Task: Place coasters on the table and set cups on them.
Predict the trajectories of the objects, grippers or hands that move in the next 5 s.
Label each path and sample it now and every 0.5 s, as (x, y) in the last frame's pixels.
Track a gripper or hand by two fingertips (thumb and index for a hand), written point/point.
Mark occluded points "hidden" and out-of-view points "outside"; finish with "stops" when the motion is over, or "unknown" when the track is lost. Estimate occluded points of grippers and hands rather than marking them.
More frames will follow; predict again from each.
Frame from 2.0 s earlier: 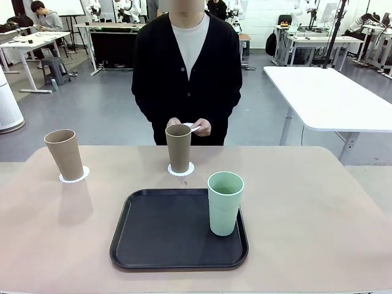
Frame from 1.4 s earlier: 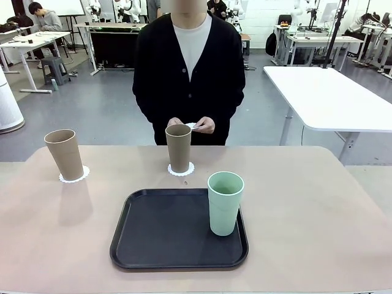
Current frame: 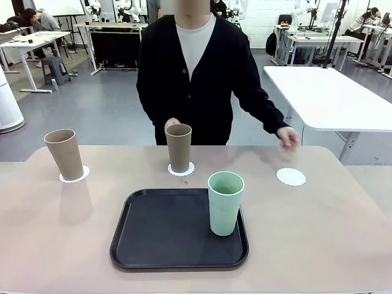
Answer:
hand on the left: (179, 124)/(175, 132) (182, 124)/(180, 131) (175, 124)/(173, 134) (172, 125)/(171, 136) (168, 133)/(166, 142) (163, 143)/(159, 149) outside outside outside outside outside
hand on the right: (282, 145)/(288, 151) (196, 124)/(202, 134) (170, 120)/(176, 130) (167, 121)/(173, 130) outside outside outside outside outside outside outside
robot's right gripper: outside outside outside (350, 141)/(344, 148) (320, 152)/(316, 173) (317, 154)/(313, 174) (306, 151)/(307, 174) (270, 146)/(276, 169) (273, 162)/(282, 182) (268, 174)/(277, 194) (268, 173)/(279, 194)

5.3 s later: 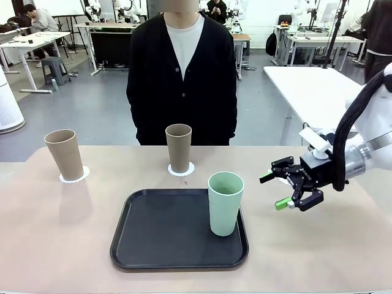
light green cup: (225, 203) (225, 203) (225, 203) (225, 203) (225, 203) (225, 203) (225, 203) (225, 202) (226, 202) (228, 196) (236, 166)
robot's right gripper: (262, 179)/(276, 203) (251, 191)/(266, 215) (242, 188)/(254, 212) (237, 184)/(248, 207) (232, 188)/(243, 210) (228, 194)/(239, 216) (220, 199)/(231, 221) (214, 203)/(226, 225) (212, 216)/(213, 217) (212, 206)/(220, 222) (224, 177)/(233, 194)

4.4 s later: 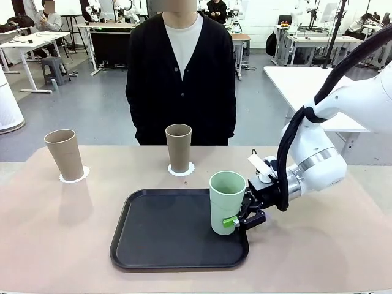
light green cup: (227, 202) (235, 172) (243, 143) (258, 119) (286, 104) (313, 88) (330, 89) (325, 93) (318, 108) (305, 136) (303, 148)
robot's right gripper: (212, 205)/(221, 224) (221, 186)/(230, 204) (232, 140)/(240, 156) (232, 134)/(238, 150) (263, 111)/(267, 122) (297, 95)/(301, 103) (315, 96)/(318, 103) (311, 96)/(314, 103) (302, 119)/(305, 128) (292, 142)/(296, 151) (290, 152)/(296, 162)

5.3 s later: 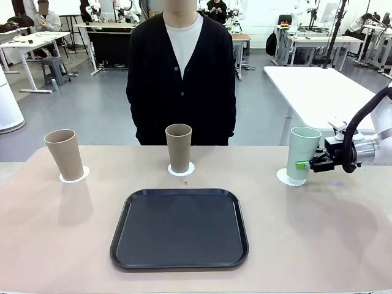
robot's right gripper: (290, 156)/(296, 166) (290, 156)/(296, 165) (285, 154)/(292, 166) (285, 158)/(291, 169) (287, 159)/(293, 170) (286, 160)/(292, 172) (286, 159)/(293, 172) (289, 162)/(297, 176) (302, 163)/(309, 177) (333, 154)/(335, 166) (387, 141)/(374, 154)

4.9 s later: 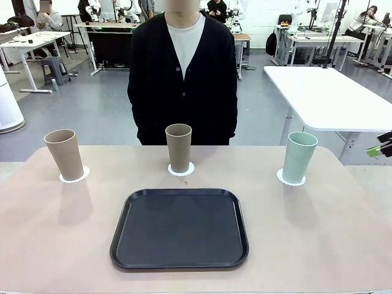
robot's right gripper: (380, 141)/(369, 153) outside/(377, 147) (391, 134)/(374, 146) (391, 133)/(374, 145) outside/(375, 145) (391, 133)/(374, 145) outside/(379, 146) outside outside outside outside

